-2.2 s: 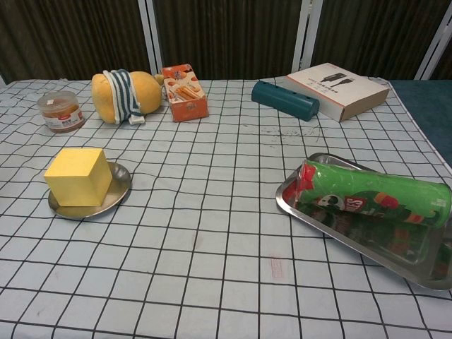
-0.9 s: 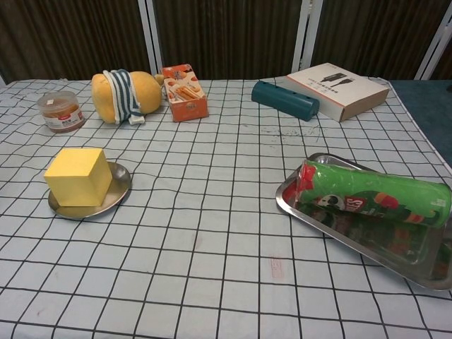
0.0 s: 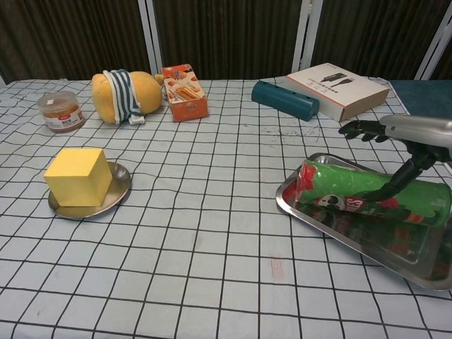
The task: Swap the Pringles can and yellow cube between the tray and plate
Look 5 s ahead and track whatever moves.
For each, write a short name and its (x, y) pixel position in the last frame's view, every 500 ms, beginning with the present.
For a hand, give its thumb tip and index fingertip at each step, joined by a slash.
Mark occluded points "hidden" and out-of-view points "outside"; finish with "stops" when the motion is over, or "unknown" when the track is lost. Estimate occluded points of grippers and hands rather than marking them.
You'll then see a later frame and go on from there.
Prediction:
green Pringles can: (373, 193) (371, 191) (362, 175) (300, 132) (228, 118) (201, 131) (188, 150) stops
left robot hand: outside outside outside outside outside outside outside outside (0, 177)/(25, 109) (57, 189)/(98, 123) (104, 203)/(146, 147)
right robot hand: (362, 197)/(339, 132) (348, 203)/(334, 149) (335, 189)/(335, 143) (279, 148)/(277, 100) (213, 137)/(211, 92) (197, 139)/(188, 86) (238, 140)/(217, 68) (367, 131)/(347, 40) outside outside outside

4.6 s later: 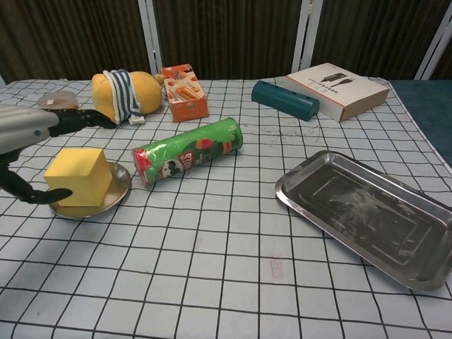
yellow cube: (78, 177) (78, 177) (78, 177) (75, 179) (87, 169) (138, 198) (177, 222) (184, 218) (188, 216) stops
left robot hand: (71, 192)/(116, 126) (112, 206)/(153, 153) (99, 199)/(136, 148) (99, 187)/(133, 137) (112, 175)/(149, 117) (160, 211)/(211, 135) (204, 240)/(249, 172) (186, 211)/(232, 143) (184, 177)/(226, 115) (205, 165)/(237, 114) (205, 174)/(230, 127)

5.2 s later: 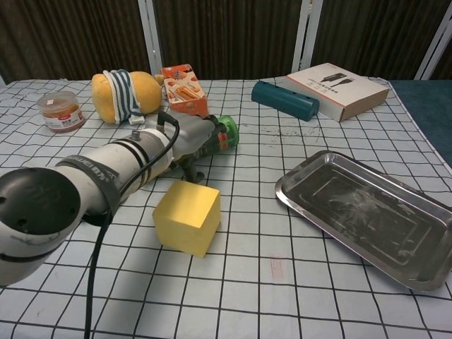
green Pringles can: (185, 149) (175, 144) (165, 141) (163, 139) (174, 121) (121, 124) (67, 165) (65, 176) (64, 182) stops
left robot hand: (203, 175)/(225, 130) (187, 165)/(204, 119) (166, 160)/(179, 114) (163, 159)/(177, 110) (175, 135)/(188, 93) (121, 138)/(137, 93) (70, 177)/(90, 132) (61, 190)/(85, 137) (52, 187)/(77, 131) outside outside

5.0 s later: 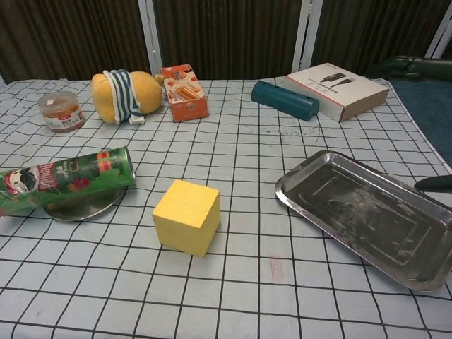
yellow cube: (186, 217) (186, 217) (186, 217) (186, 217) (186, 217) (185, 215) (216, 180) (329, 152) (384, 178) (375, 186) (375, 186)
right robot hand: (415, 186)/(366, 74) (302, 225)/(251, 126) (232, 254)/(197, 165) (194, 244)/(172, 162) (181, 239)/(169, 176) (175, 238)/(171, 182) (207, 204)/(200, 147) (320, 174)/(309, 124) (390, 197)/(366, 135) (425, 186)/(399, 102) outside

